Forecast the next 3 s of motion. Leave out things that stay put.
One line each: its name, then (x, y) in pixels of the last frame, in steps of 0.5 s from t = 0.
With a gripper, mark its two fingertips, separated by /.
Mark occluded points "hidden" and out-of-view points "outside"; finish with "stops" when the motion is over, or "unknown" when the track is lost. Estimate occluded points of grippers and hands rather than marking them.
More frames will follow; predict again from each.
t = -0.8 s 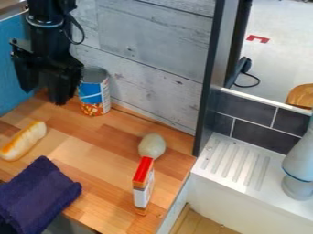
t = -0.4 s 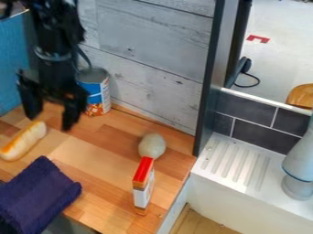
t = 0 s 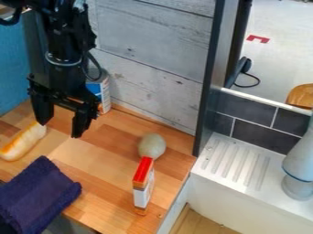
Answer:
dark blue cloth: (34, 196) (34, 196) (34, 196) (34, 196) (41, 189) (58, 172) (75, 154)
robot gripper: (43, 124)/(75, 137) (40, 150)/(69, 166) (32, 170)/(59, 188) (22, 182)/(48, 198) (26, 182)/(51, 196) (45, 165)/(68, 177) (63, 147)/(86, 158)

